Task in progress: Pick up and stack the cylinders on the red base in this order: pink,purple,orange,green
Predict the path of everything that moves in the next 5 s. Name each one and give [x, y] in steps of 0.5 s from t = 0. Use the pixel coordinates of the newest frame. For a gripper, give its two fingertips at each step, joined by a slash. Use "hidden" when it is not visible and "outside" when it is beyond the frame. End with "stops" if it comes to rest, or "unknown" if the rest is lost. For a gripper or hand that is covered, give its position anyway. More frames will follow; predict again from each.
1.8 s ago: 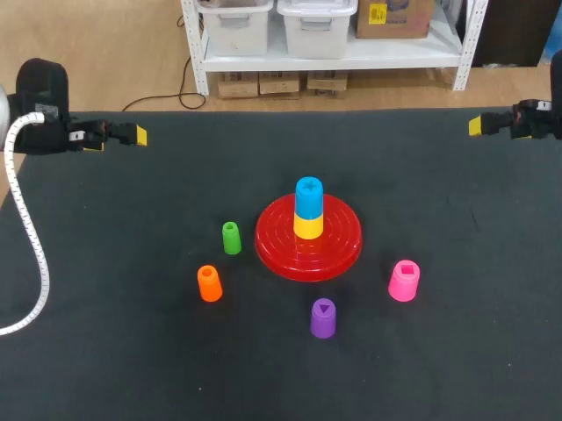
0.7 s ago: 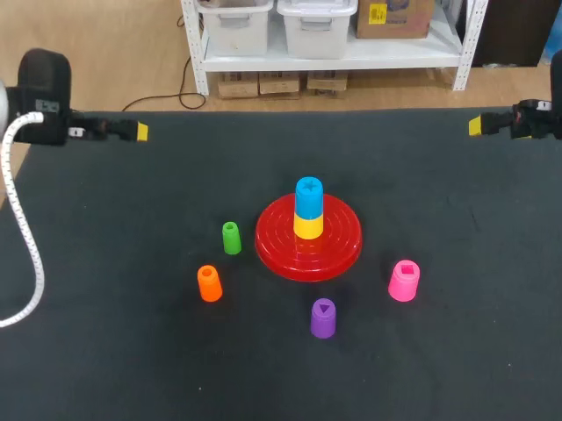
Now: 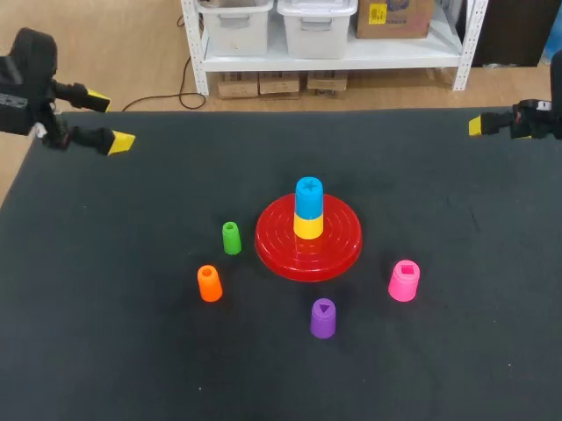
robot's left gripper: [109, 108]/[130, 142] [129, 119]/[122, 166] [150, 128]/[133, 172] [162, 135]/[136, 177] [171, 136]/[144, 179] stops
robot's right gripper: [472, 130]/[511, 133] [472, 130]/[511, 133] [472, 130]/[511, 133] [472, 130]/[511, 133] [472, 130]/[511, 133] [472, 130]/[511, 133] [467, 129]/[505, 122] [470, 175]/[499, 141] [464, 186]/[489, 142] [471, 255]/[472, 198] [440, 271]/[437, 219]

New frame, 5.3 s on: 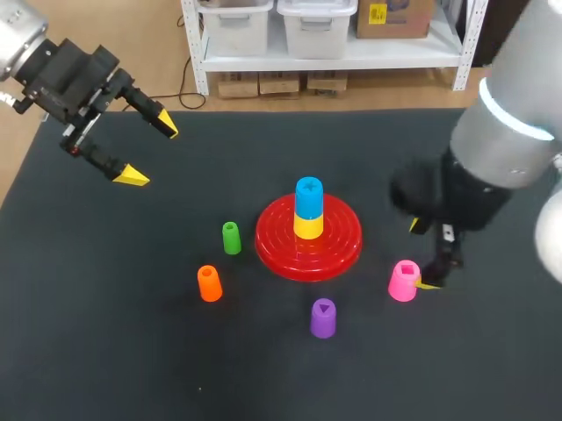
pink cylinder: [404, 281] [404, 281] [404, 281] [404, 278] [405, 275] [401, 262] [392, 234] [383, 187] [348, 167] [324, 161] [316, 164]
robot's right gripper: [420, 282]/[417, 232] [408, 293]/[409, 243] [404, 293]/[407, 246] [403, 293]/[407, 247] [404, 294]/[408, 249] [404, 279]/[406, 260] [393, 248]/[392, 227] [393, 192]/[388, 169] [353, 168]/[346, 147] [324, 167]/[320, 149] [311, 174]/[308, 157]

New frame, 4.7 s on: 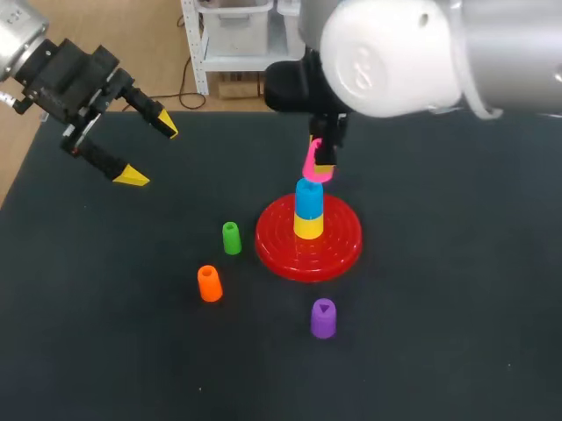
pink cylinder: [319, 160] [315, 166] [311, 171] [311, 173] [310, 174] stops
robot's right gripper: [321, 169]/[318, 151] [312, 175]/[309, 158] [312, 180]/[309, 163] [311, 182]/[308, 165] [311, 184]/[308, 167] [310, 185]/[306, 168] [311, 189]/[308, 171] [310, 192]/[307, 164] [325, 184]/[314, 138] [376, 251]/[353, 200] [375, 303]/[354, 245]

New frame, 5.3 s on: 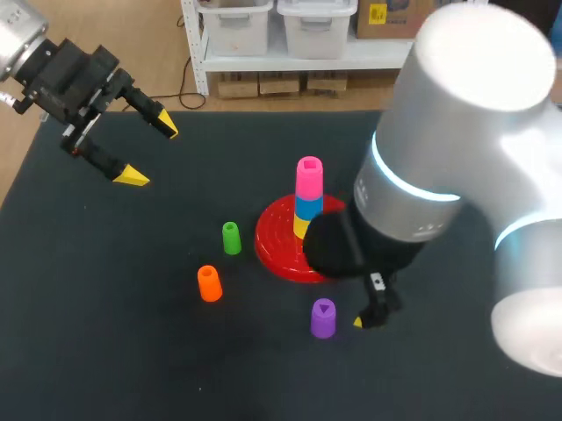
purple cylinder: [323, 318] [323, 318] [323, 318] [323, 318] [323, 318] [323, 318] [322, 309] [321, 298] [327, 255] [336, 175] [324, 141]
robot's right gripper: [361, 316]/[341, 258] [346, 333]/[330, 278] [335, 336]/[320, 283] [330, 339]/[318, 286] [329, 341]/[316, 289] [329, 338]/[316, 286] [327, 329]/[316, 285] [324, 315]/[319, 296] [333, 278]/[328, 258] [341, 174]/[337, 154] [324, 148]/[319, 128]

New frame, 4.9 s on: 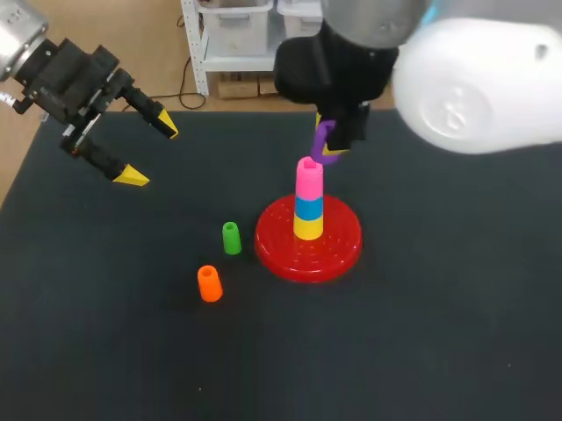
purple cylinder: [327, 142] [313, 138] [311, 143] [313, 153] stops
robot's right gripper: [329, 149]/[324, 130] [316, 144]/[312, 127] [313, 150]/[309, 134] [317, 159]/[312, 142] [313, 162]/[308, 145] [311, 160]/[307, 143] [313, 162]/[309, 146] [313, 164]/[309, 148] [311, 169]/[305, 132] [303, 173]/[282, 123] [292, 231]/[263, 180]

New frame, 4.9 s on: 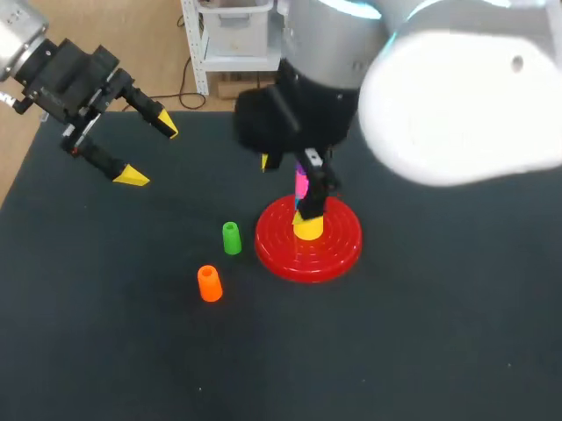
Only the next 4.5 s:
robot's right gripper: [297, 219]/[270, 168] [277, 243]/[251, 188] [303, 244]/[280, 189] [270, 267]/[237, 215] [235, 281]/[202, 237] [224, 289]/[197, 246] [225, 298]/[199, 257] [223, 302]/[199, 261] [224, 302]/[201, 261] [214, 289]/[207, 275]

